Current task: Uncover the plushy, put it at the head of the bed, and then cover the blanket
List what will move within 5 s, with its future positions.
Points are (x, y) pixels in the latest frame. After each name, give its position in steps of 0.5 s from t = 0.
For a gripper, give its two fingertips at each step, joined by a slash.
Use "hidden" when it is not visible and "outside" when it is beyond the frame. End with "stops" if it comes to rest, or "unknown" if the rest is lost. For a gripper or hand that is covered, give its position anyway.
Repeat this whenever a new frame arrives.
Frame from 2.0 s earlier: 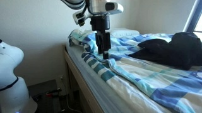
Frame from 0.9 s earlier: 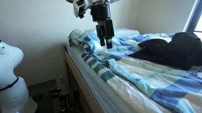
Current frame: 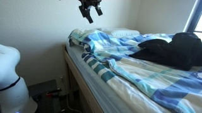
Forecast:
gripper: (101, 15)/(92, 23) (93, 16)/(83, 21) (93, 16)/(83, 21) (92, 17)/(82, 22) (87, 17)/(77, 22) (79, 19)/(69, 23) (73, 29)/(63, 31) (74, 37)/(66, 41) (75, 36)/(68, 42) (73, 41)/(69, 43) (71, 39)/(71, 39)

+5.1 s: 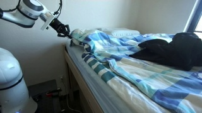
gripper: (72, 38)/(72, 38) (79, 26)/(79, 26) (81, 21)/(77, 25) (76, 23)/(67, 27) (73, 30)/(64, 33) (74, 34)/(66, 39) (77, 35)/(69, 42) (77, 38)/(69, 45) (79, 39)/(72, 46) (81, 40)/(76, 46) (82, 36)/(81, 38)

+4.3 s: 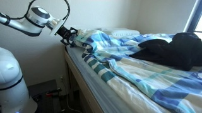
gripper: (80, 39)/(74, 46) (82, 39)/(79, 42) (84, 26)/(83, 27) (92, 19)/(91, 20) (100, 21)/(100, 22) (108, 18)/(108, 20) (113, 19)/(112, 21) (113, 24)/(112, 26) (113, 23)/(112, 25) (118, 18)/(117, 20) (127, 23)/(125, 24)

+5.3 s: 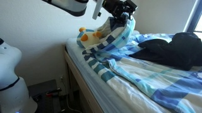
blue and white checkered blanket: (148, 64) (150, 63) (151, 62) (152, 62) (152, 62) (152, 62) (152, 69) stops
gripper: (134, 22)/(133, 24) (152, 14)/(150, 16) (171, 10)/(169, 12) (188, 19)/(184, 22) (195, 20)/(177, 32) outside/(162, 19) outside/(136, 15) (128, 8)/(116, 22) (112, 21)/(102, 29) (102, 29)/(93, 33) (91, 32)/(82, 34)

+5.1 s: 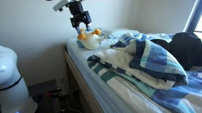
gripper: (90, 31)/(80, 33) (84, 27)/(75, 30) (83, 25)/(73, 28) (83, 26)/(72, 28) (84, 27)/(73, 29) (85, 29)/(74, 31) (81, 32)/(71, 33) (82, 33)/(73, 34) (85, 33)/(76, 35) (86, 31)/(79, 35) (86, 34)/(81, 36)

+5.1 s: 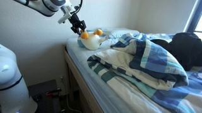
white and blue duck plushy: (90, 39) (91, 39) (90, 37) (88, 34) (87, 32) (87, 32) (86, 33) (83, 31) (81, 31) stops
gripper: (86, 34)/(81, 36) (84, 35)/(84, 35) (84, 31)/(84, 32) (84, 26)/(83, 26) (84, 23)/(83, 23) (84, 24)/(84, 24) (82, 27)/(81, 28) (79, 25)/(79, 25) (78, 25)/(77, 25) (80, 26)/(76, 27) (82, 19)/(76, 21)

